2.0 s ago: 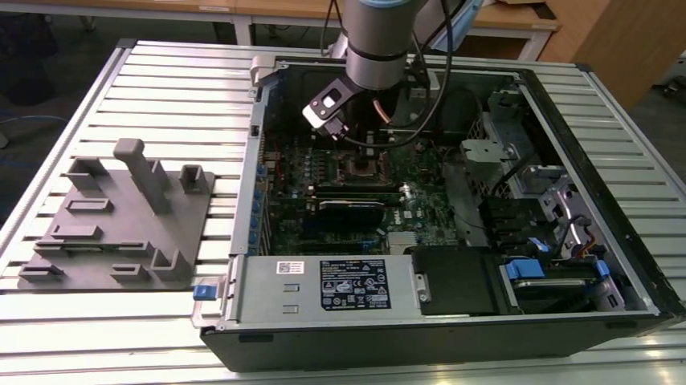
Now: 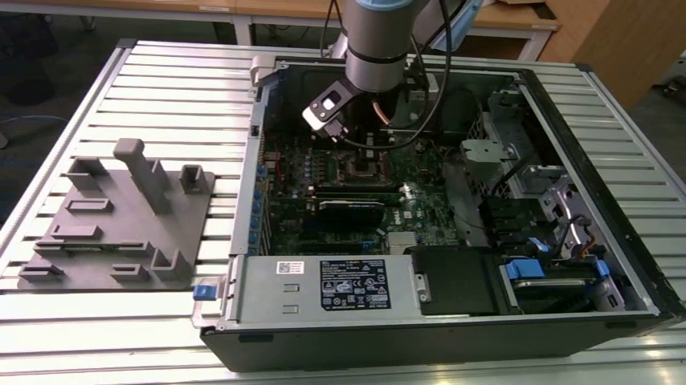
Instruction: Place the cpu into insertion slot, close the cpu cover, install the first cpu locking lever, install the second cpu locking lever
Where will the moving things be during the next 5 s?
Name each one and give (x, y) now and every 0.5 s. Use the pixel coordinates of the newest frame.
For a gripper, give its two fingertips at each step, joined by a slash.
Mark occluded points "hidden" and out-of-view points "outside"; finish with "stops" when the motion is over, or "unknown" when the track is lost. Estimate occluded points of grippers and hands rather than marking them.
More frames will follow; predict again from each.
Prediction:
gripper: (360, 172)/(360, 172) (361, 170)/(361, 170) (362, 166)/(362, 166) (362, 162)/(362, 162) (363, 159)/(363, 159) (363, 158)/(363, 158) (363, 157)/(363, 157) (363, 156)/(363, 156) stops

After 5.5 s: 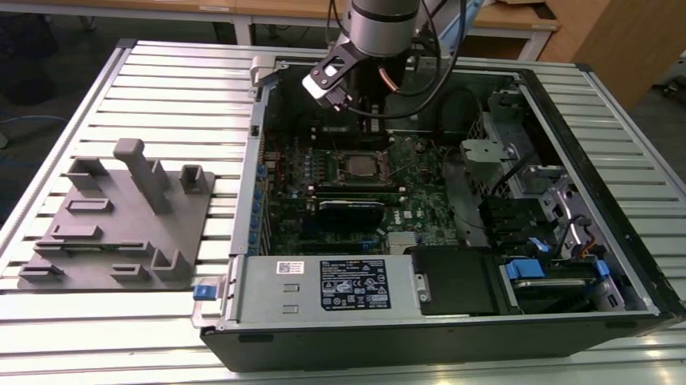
gripper: (364, 151)/(364, 151) (365, 149)/(365, 149) (365, 149)/(365, 149) (369, 149)/(369, 149) (375, 149)/(375, 149) (377, 149)/(377, 148) (377, 146)/(377, 146) (377, 145)/(377, 145) (378, 145)/(378, 145) (383, 145)/(383, 145) (392, 145)/(392, 145)

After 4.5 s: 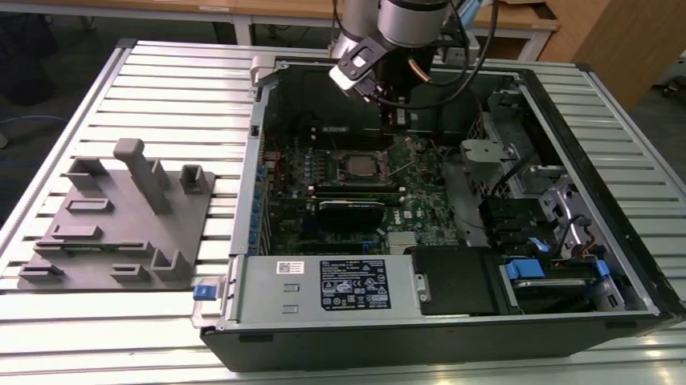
gripper: (383, 145)/(383, 145) (392, 145)/(392, 145) (403, 145)/(403, 145) (413, 145)/(413, 145) (421, 146)/(421, 146) (426, 146)/(426, 146) (425, 149)/(425, 149) (424, 152)/(424, 152) stops

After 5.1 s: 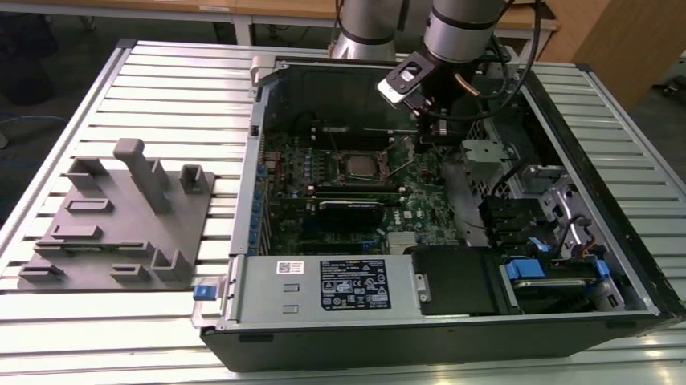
metal CPU socket cover: (400, 157) (389, 154) (365, 161) stops
gripper: (419, 153)/(419, 153) (416, 153)/(416, 153) (408, 152)/(408, 152) (406, 152)/(406, 152) (406, 152)/(405, 152) (405, 152)/(405, 152) (404, 153)/(404, 153) (402, 153)/(402, 153) (400, 153)/(400, 153) (393, 154)/(393, 154) (390, 155)/(390, 155)

